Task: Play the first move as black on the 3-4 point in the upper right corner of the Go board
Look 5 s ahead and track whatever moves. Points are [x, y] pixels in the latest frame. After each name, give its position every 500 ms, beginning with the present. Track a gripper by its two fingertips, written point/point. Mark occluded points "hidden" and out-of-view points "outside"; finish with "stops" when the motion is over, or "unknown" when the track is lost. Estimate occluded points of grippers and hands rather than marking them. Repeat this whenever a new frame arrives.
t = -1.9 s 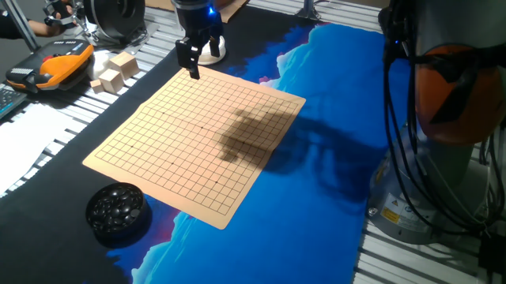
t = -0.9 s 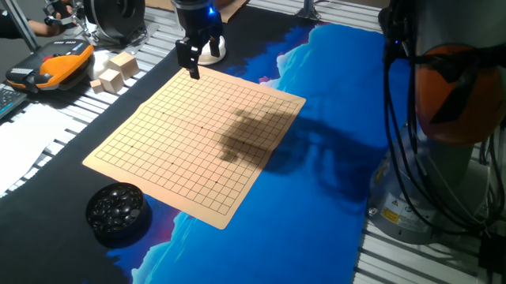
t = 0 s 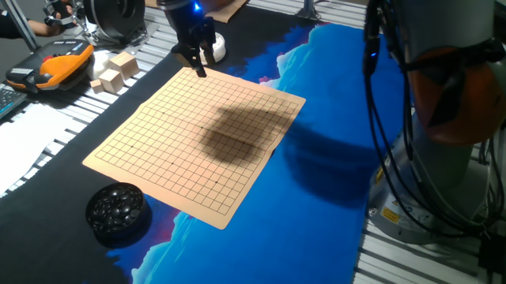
gripper: [203, 75]/[212, 65] [207, 71]/[208, 70] [208, 70]/[208, 70] [208, 71]/[208, 71] [208, 71]/[208, 71] [207, 71]/[207, 71] [207, 71]/[207, 71] [192, 79]/[192, 79] [187, 102]/[187, 102] [177, 121]/[177, 121] [167, 131]/[167, 131]

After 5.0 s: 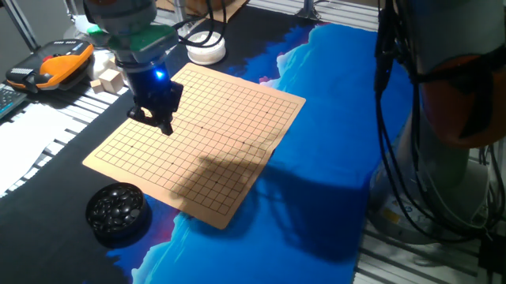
gripper: [168, 131]/[168, 131] [163, 133]/[163, 133] [147, 154]/[147, 154] [135, 168]/[135, 168] [130, 174]/[130, 174] [132, 175]/[132, 175] [131, 175]/[131, 175] [131, 175]/[131, 175] [125, 178]/[125, 178] [118, 185]/[118, 185] [113, 196]/[116, 195]

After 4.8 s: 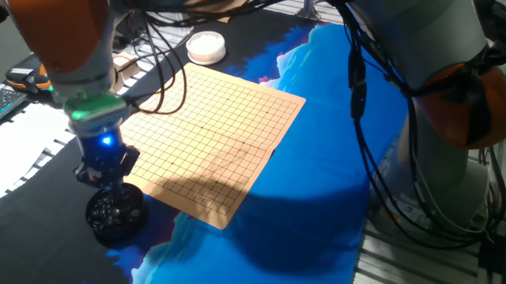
gripper: [116, 190]/[116, 190] [111, 200]/[115, 198] [109, 209]/[114, 207] [107, 216]/[115, 212] [105, 219]/[118, 212] [106, 224]/[119, 217] [106, 225]/[120, 218] [106, 225]/[120, 219] [109, 224]/[117, 220] [110, 222]/[116, 218] [108, 207]/[114, 203]

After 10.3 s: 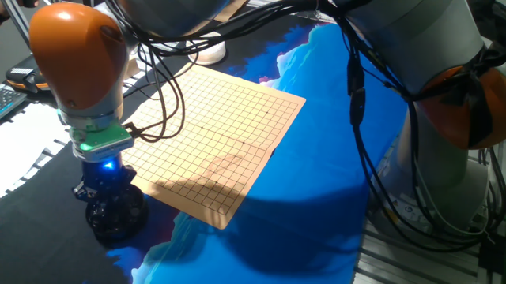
black Go stone: [115, 216] [115, 216] [115, 216] [115, 216] [115, 216] [115, 216] [115, 216] [115, 215] [115, 211] [115, 204] [117, 195]
gripper: [108, 207]/[108, 207] [104, 208]/[111, 205] [100, 211]/[113, 205] [99, 213]/[113, 207] [99, 215]/[113, 209] [99, 212]/[112, 207] [103, 211]/[108, 209] [104, 210]/[107, 209] [105, 207]/[107, 206] [107, 205]/[109, 204] [111, 194]/[113, 193]

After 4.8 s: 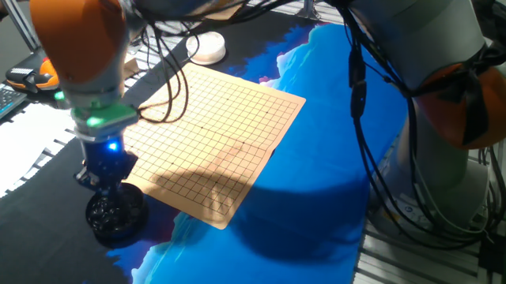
black Go stone: [116, 198] [118, 192] [123, 186] [130, 183] [132, 182] [132, 183] [131, 183] [137, 178] [151, 170] [158, 166] [157, 166]
gripper: [109, 200]/[111, 199] [113, 190]/[115, 189] [118, 186]/[120, 185] [127, 183]/[128, 182] [129, 183]/[131, 182] [129, 182]/[131, 181] [129, 182]/[131, 181] [130, 182]/[132, 181] [149, 169]/[151, 168] [160, 163]/[161, 162] [156, 165]/[157, 164]

